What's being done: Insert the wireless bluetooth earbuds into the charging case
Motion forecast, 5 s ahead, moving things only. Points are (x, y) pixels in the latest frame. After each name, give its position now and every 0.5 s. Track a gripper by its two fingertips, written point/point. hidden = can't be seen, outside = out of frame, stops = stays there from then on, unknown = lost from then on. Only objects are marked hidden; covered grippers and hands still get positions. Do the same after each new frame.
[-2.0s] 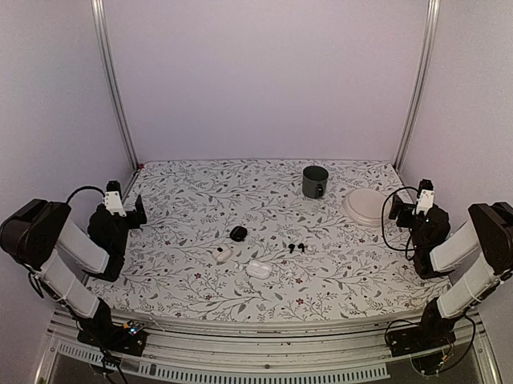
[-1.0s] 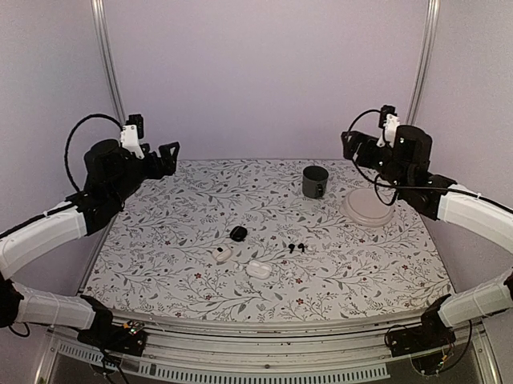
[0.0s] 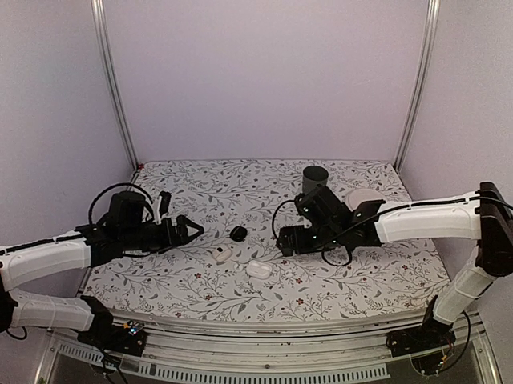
white charging case: (258, 270) (258, 270) (258, 270) (258, 270) (258, 270) (259, 270) (259, 268) (252, 239) (248, 228) stops
robot's left gripper: (184, 239)/(203, 230) (200, 266)/(215, 254) (217, 273)/(231, 258) (211, 257)/(222, 240) (202, 247)/(213, 231) (200, 245)/(210, 228) (202, 245)/(210, 228) (217, 233)/(222, 221) (238, 228)/(241, 222) (242, 230)/(244, 225) (245, 229)/(246, 227)
robot's right gripper: (279, 242)/(310, 239) (270, 267)/(294, 261) (263, 263)/(286, 258) (256, 269)/(275, 257) (255, 272)/(267, 260) (257, 280)/(266, 270) (260, 276)/(266, 270) (254, 246)/(260, 240) (248, 239)/(254, 232) stops

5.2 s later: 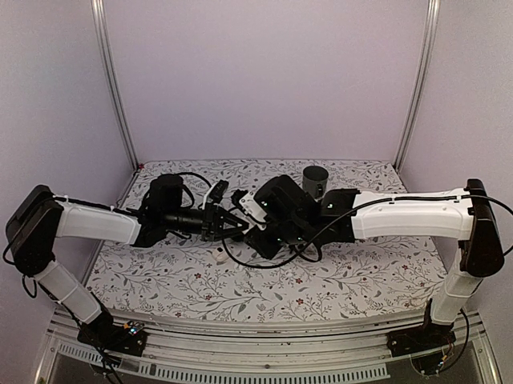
white charging case: (249, 230) (249, 216) (244, 210) (240, 209) (241, 212) (242, 213) (246, 213) (252, 215) (252, 218) (252, 219) (249, 220)
robot's left gripper: (246, 229)/(247, 227) (243, 218)/(243, 218) (232, 207)/(233, 211) (233, 211)/(232, 217) (236, 216)/(235, 222) (237, 214)/(236, 219) (239, 213)/(237, 223) (243, 216)/(240, 227) (248, 221)/(244, 229) (247, 224)/(244, 229) (246, 225)/(243, 230)
robot's right gripper: (246, 241)/(259, 229) (258, 223)/(280, 209) (269, 218)/(293, 211) (263, 211)/(276, 209) (250, 208)/(258, 205) (251, 210)/(257, 207) (255, 211)/(257, 210) (263, 211)/(265, 209) (264, 212)/(266, 210) (263, 216)/(265, 213) (259, 218)/(267, 208)

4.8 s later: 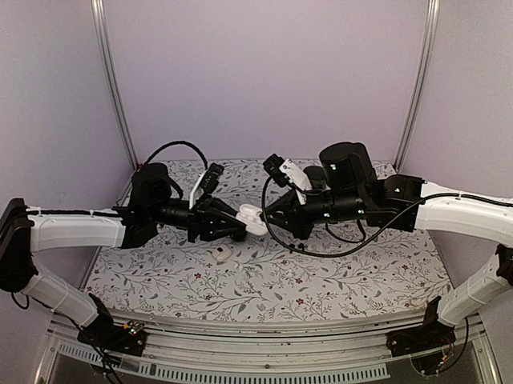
white charging case: (252, 219) (244, 222) (232, 221) (222, 216) (214, 210) (203, 206) (192, 203) (186, 209) (189, 219) (198, 224) (204, 234)
robot's left gripper: (247, 223)/(244, 228) (238, 225)/(237, 231) (224, 226)/(226, 232) (213, 216)/(216, 224) (207, 215)/(211, 222) (202, 212)/(206, 219) (191, 209)/(195, 215) (173, 209)/(178, 213) (184, 224)/(187, 232) (191, 217)/(192, 230) (199, 229)/(200, 241)
robot's right gripper: (262, 216)/(265, 213) (255, 219)/(268, 207) (279, 229)/(303, 223) (296, 244)/(321, 244) (291, 258)/(303, 257) (278, 264)/(287, 263) (256, 261)/(265, 259) (239, 262)/(248, 258) (239, 262)/(248, 258) (247, 260)/(256, 258) (248, 257)/(259, 254)

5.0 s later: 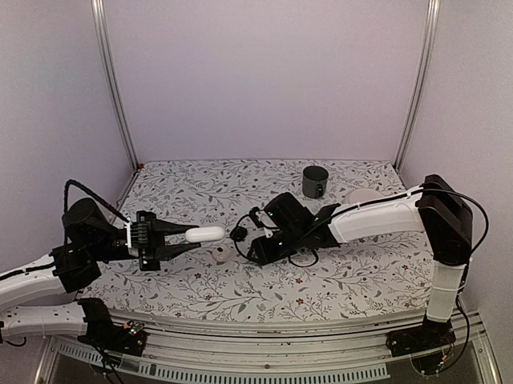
white charging case: (204, 234) (202, 236) (202, 232) (203, 231) (205, 231) (203, 229) (201, 225) (197, 223) (196, 227) (195, 231) (202, 227)
robot's left gripper: (198, 230)/(200, 242) (198, 232)/(198, 243) (197, 229)/(196, 240) (198, 230)/(197, 241) (199, 234)/(198, 245) (197, 230)/(196, 241) (197, 227)/(197, 238) (191, 224)/(192, 235) (190, 227)/(190, 239) (190, 228)/(190, 239) (203, 222)/(202, 231)
robot's right gripper: (249, 256)/(260, 253) (242, 232)/(266, 207) (214, 243)/(239, 207) (214, 238)/(238, 203) (218, 226)/(244, 196) (217, 234)/(238, 204) (237, 236)/(258, 211) (247, 251)/(264, 245) (238, 257)/(251, 255) (239, 264)/(251, 261) (230, 228)/(253, 206)

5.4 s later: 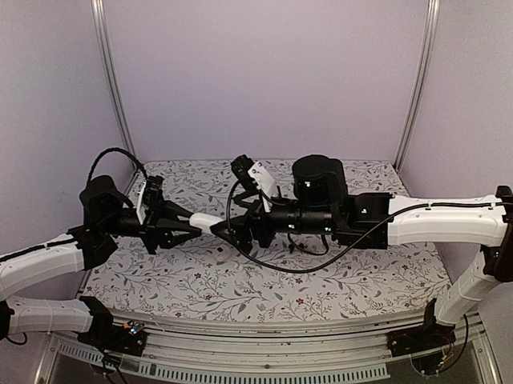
white charging case: (208, 223) (210, 230) (213, 227) (212, 226) (215, 228) (218, 228) (220, 226) (221, 226) (221, 225) (220, 222) (221, 213)
robot's left gripper: (203, 222)/(200, 231) (205, 228)/(203, 237) (209, 226)/(206, 235) (209, 226)/(206, 234) (211, 227)/(209, 237) (212, 229)/(210, 239) (215, 229)/(213, 238) (216, 229)/(214, 238) (216, 227)/(213, 239) (216, 224)/(213, 236) (214, 223)/(210, 234)
robot's right gripper: (213, 226)/(235, 199) (231, 202)/(252, 185) (219, 233)/(232, 211) (216, 231)/(222, 218) (224, 227)/(225, 221) (225, 219)/(229, 212) (224, 218)/(227, 214) (225, 217)/(226, 214) (225, 217)/(226, 214) (224, 213)/(226, 210) (225, 207)/(228, 204)

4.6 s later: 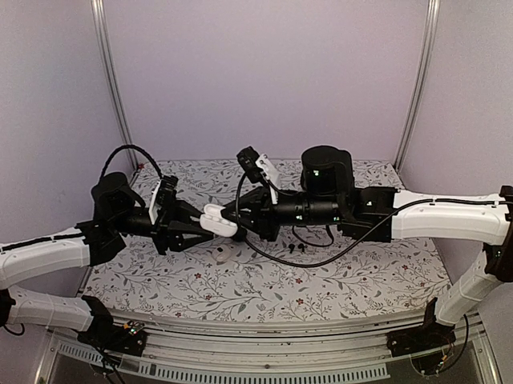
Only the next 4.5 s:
white charging case: (219, 221) (221, 210) (223, 210) (220, 212) (220, 213) (220, 213) (219, 212) (218, 215) (218, 218) (217, 221)
robot's left gripper: (216, 223)/(212, 235) (215, 224)/(210, 235) (215, 219)/(209, 228) (213, 215)/(208, 224) (213, 216)/(209, 222) (211, 218)/(207, 224) (210, 214)/(208, 221) (211, 209)/(210, 215) (210, 213)/(208, 219) (210, 219)/(208, 225)
robot's right gripper: (222, 214)/(225, 210) (227, 203)/(230, 200) (227, 204)/(230, 200) (226, 205)/(229, 201) (224, 207)/(227, 203) (223, 207)/(227, 202) (220, 209)/(230, 197) (234, 209)/(247, 197) (221, 213)/(239, 198) (241, 193)/(260, 187)

